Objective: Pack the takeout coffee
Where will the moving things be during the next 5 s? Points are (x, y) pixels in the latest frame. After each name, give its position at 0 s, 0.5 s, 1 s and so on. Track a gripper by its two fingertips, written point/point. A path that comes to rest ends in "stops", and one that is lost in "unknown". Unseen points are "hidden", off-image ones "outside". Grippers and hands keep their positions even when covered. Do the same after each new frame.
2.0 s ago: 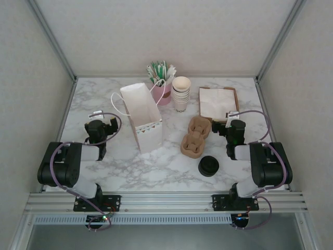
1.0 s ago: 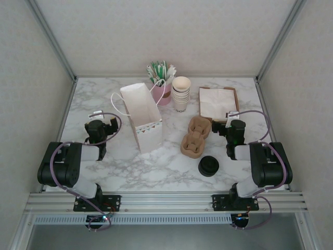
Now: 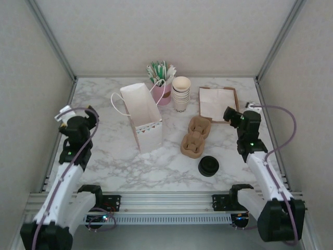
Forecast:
black paper cup: (181, 89) (181, 89) (181, 89) (181, 89) (181, 89) (181, 89) (181, 89) (181, 89) (181, 87) (182, 81) (185, 79)
robot's left gripper: (68, 121)/(87, 108) (70, 116)/(89, 107) (93, 129)/(109, 122) (90, 130)/(104, 123) stops
robot's right gripper: (231, 109)/(249, 116) (238, 111)/(253, 124) (228, 105)/(239, 118) (208, 85)/(215, 90) (194, 86)/(200, 89) (191, 85)/(195, 88) (190, 85)/(194, 88) (190, 85)/(192, 87) (191, 84)/(191, 84) (191, 78)/(192, 78) (201, 67)/(201, 67)

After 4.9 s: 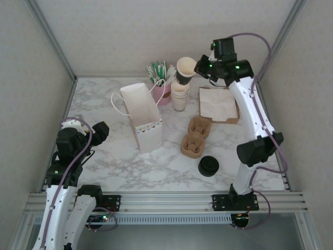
black paper cup: (185, 71) (186, 110) (175, 146) (167, 159) (166, 160) (168, 161) stops
robot's right gripper: (197, 69)/(197, 69) (206, 100)/(206, 100) (185, 148)/(185, 148) (175, 156)/(175, 156) (175, 154)/(175, 154) (176, 155)/(176, 155) (178, 156)/(183, 155) (197, 147)/(213, 148) (207, 158)/(223, 162) (203, 161)/(219, 165) (202, 162)/(218, 166)

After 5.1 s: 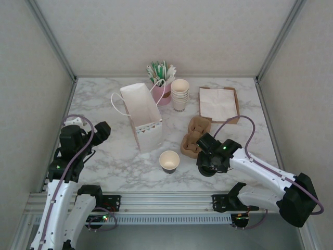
black cup lid: (209, 165) (209, 165) (209, 165) (209, 165) (209, 164) (208, 163) (207, 162) (206, 155) (189, 152) (175, 155) (170, 159)
robot's right gripper: (202, 162)/(218, 166) (202, 162)/(218, 166) (202, 163)/(217, 167) (202, 164)/(217, 167) (203, 163)/(218, 167) (203, 160)/(218, 164) (202, 161)/(217, 165) (203, 159)/(218, 162) (186, 149)/(201, 149) (165, 163)/(179, 157) (166, 165)/(180, 157)

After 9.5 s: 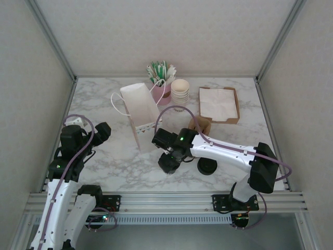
robot's right gripper: (166, 166)/(178, 156) (167, 166)/(179, 155) (165, 154)/(182, 150) (166, 157)/(183, 161) (162, 156)/(179, 163) (160, 153)/(176, 160) (161, 154)/(176, 161) (162, 154)/(177, 161) (162, 156)/(177, 161) (164, 158)/(178, 160) (166, 158)/(180, 159)

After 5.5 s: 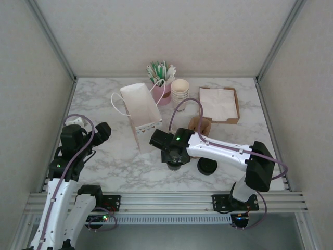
black paper cup: (175, 159) (181, 162) (182, 165) stops
black cup lid: (175, 156) (181, 160) (182, 163) stops
robot's right gripper: (169, 157)/(183, 157) (174, 161)/(188, 160) (175, 164)/(190, 163) (175, 165)/(193, 164) (178, 149)/(196, 149) (197, 129)/(208, 132) (192, 128)/(202, 131) (193, 131)/(202, 133) stops

